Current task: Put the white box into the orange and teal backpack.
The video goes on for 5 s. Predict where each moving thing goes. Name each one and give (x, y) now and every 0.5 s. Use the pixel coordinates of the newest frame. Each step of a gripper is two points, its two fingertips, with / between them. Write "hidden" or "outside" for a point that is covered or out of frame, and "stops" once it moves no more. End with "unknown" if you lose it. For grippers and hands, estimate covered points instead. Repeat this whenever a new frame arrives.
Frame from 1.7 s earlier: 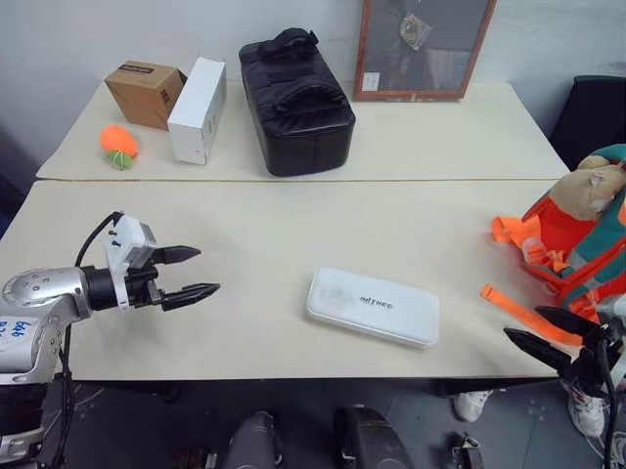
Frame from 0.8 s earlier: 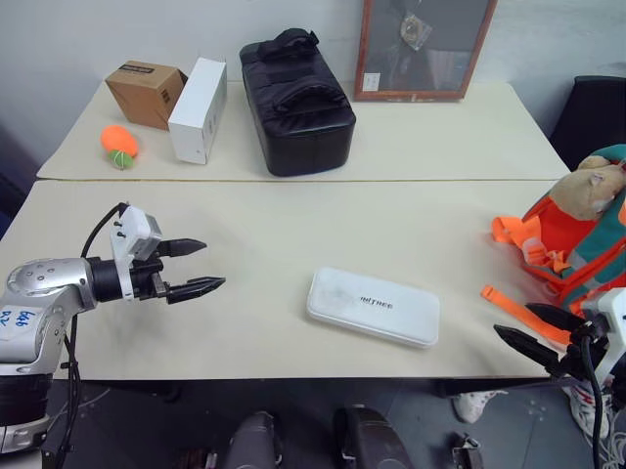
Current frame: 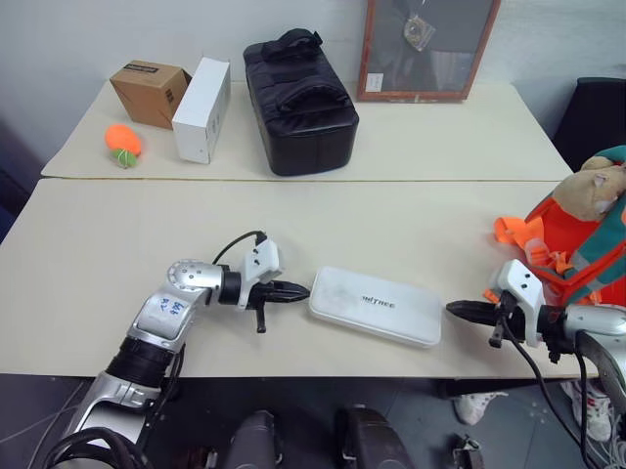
white rectangular case: (376, 307) (378, 306) (380, 305) (379, 306) (374, 310) (367, 303) (362, 298) (351, 269) (336, 206) (332, 168) (309, 157)
beige plush keychain: (590, 191) (591, 191) (591, 192) (592, 194) (592, 196) (591, 196) (597, 201) (596, 200) (593, 196) (593, 191) (582, 179)
left gripper: (310, 294)/(308, 290) (305, 298)/(297, 291) (300, 301)/(286, 292) (314, 295)/(299, 294) (335, 294)/(316, 297) (337, 292)/(319, 295) (350, 288)/(332, 294) (333, 267)/(324, 271) (311, 212)/(303, 220) (306, 181)/(300, 191) (289, 168)/(283, 179)
right gripper: (445, 308)/(448, 305) (443, 307)/(446, 303) (442, 305)/(443, 302) (439, 305)/(440, 301) (434, 305)/(434, 300) (427, 306)/(427, 302) (422, 304)/(423, 300) (434, 302)/(435, 298) (502, 302)/(505, 298) (567, 273)/(574, 271) (541, 219)/(552, 221)

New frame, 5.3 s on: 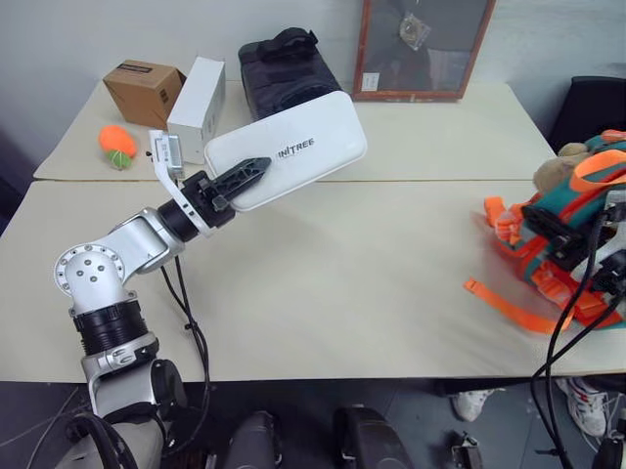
white rectangular case: (286, 150) (261, 139) (260, 129) (309, 146) (324, 160) (335, 158) (349, 117) (401, 208) hidden hidden hidden
orange and teal backpack: (589, 232) (509, 210) (450, 206) (451, 211) (456, 209) (464, 210) (468, 208) (465, 216) (449, 214) stops
beige plush keychain: (565, 173) (430, 182) (385, 199) (392, 205) (404, 211) (402, 208) (393, 196) (375, 207) (353, 202) (373, 202) (372, 202)
left gripper: (271, 159)/(267, 171) (247, 149)/(244, 161) (243, 142)/(238, 152) (289, 158)/(280, 155) (300, 170)/(291, 163) (312, 165)/(304, 158) (324, 126)/(315, 119) (385, 202)/(379, 192) (368, 209)/(364, 183) (325, 223)/(322, 179) (388, 241)/(378, 195)
right gripper: (521, 210)/(529, 211) (431, 224)/(440, 220) (422, 243)/(431, 237) (427, 258)/(435, 251) (425, 250)/(434, 244) (419, 256)/(427, 250) (409, 270)/(418, 263) (399, 270)/(408, 263) (387, 266)/(395, 260) (391, 261)/(399, 256) (387, 258)/(395, 253)

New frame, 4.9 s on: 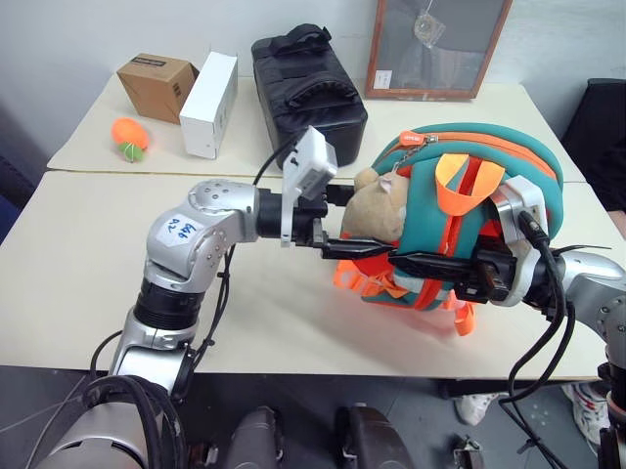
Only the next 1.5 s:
orange and teal backpack: (452, 212) (448, 212) (425, 207) (426, 213)
beige plush keychain: (376, 206) (359, 184) (299, 164) (289, 241)
left gripper: (395, 248)/(383, 197) (362, 211)/(355, 185) (306, 187)/(300, 169) (289, 259)/(286, 240)
right gripper: (387, 259)/(395, 254) (383, 255)/(392, 250) (405, 247)/(414, 243) (405, 255)/(414, 250)

